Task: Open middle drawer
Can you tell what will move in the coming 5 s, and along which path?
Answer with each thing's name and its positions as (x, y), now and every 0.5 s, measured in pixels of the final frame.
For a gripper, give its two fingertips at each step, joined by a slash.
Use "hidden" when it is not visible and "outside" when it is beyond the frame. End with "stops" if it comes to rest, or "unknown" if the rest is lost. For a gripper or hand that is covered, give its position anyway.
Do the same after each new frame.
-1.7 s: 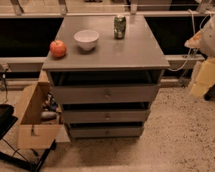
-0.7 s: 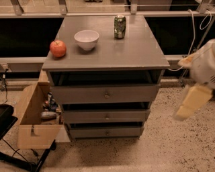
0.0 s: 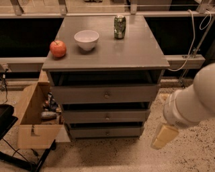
robot gripper: (154, 147)/(160, 96) (138, 157)/(142, 114) (132, 160)/(135, 119) (130, 158)/(132, 119) (129, 152)/(127, 117) (129, 146)/(125, 113) (129, 139)/(126, 109) (129, 134)/(128, 105) (127, 132)/(128, 105) (126, 132)/(127, 106) (125, 127)/(127, 108)

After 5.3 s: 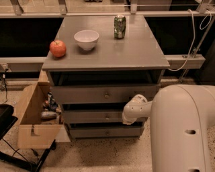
robot gripper: (126, 123)/(127, 110) (126, 123)/(127, 111) (126, 123)/(127, 111) (126, 123)/(127, 111) (126, 123)/(127, 111) (126, 126)/(127, 109) (125, 135)/(127, 106) (126, 136)/(127, 106) (127, 134)/(127, 107) (128, 130)/(128, 109) (128, 125)/(129, 111)

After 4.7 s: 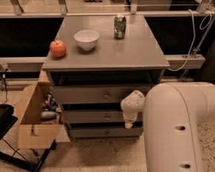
gray wooden drawer: (106, 114) (106, 115) (106, 116) (106, 117) (106, 118) (106, 118) (106, 118) (106, 118) (106, 119) (106, 122) (106, 123)
robot gripper: (128, 128)/(128, 110) (128, 124)/(129, 111) (129, 122)/(130, 113) (130, 122)/(130, 114) (130, 121)/(130, 115) (130, 128)/(130, 113) (129, 136)/(130, 110) (129, 135)/(130, 110) (130, 131)/(131, 115) (131, 131)/(131, 121) (131, 133)/(131, 123)

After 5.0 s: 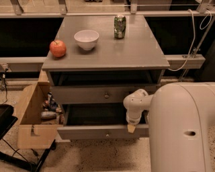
gray wooden drawer: (106, 123) (106, 123) (106, 123) (106, 123) (106, 123) (106, 125) (106, 127) (106, 128) stops
robot gripper: (131, 133)/(131, 123) (130, 132)/(131, 123) (130, 136)/(131, 122) (129, 141)/(131, 121) (128, 146)/(130, 120) (128, 146)/(130, 126) (129, 146)/(131, 131) (129, 147)/(130, 134) (127, 151)/(130, 132) (125, 155)/(129, 130) (124, 156)/(128, 133)

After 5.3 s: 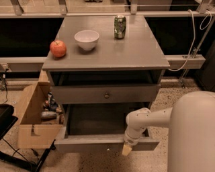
robot gripper: (125, 155)/(128, 136) (126, 153)/(129, 139) (127, 152)/(129, 141) (127, 151)/(128, 141) (126, 151)/(128, 141) (125, 155)/(128, 139) (122, 164)/(127, 133) (122, 164)/(127, 132) (121, 164)/(126, 136) (122, 162)/(126, 140) (125, 155)/(126, 144)

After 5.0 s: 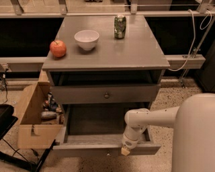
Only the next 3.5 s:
robot gripper: (125, 155)/(126, 144) (125, 155)/(126, 144) (125, 155)/(126, 144) (124, 155)/(126, 144) (122, 161)/(126, 140) (122, 166)/(127, 135) (131, 163)/(134, 129) (146, 160)/(143, 123)

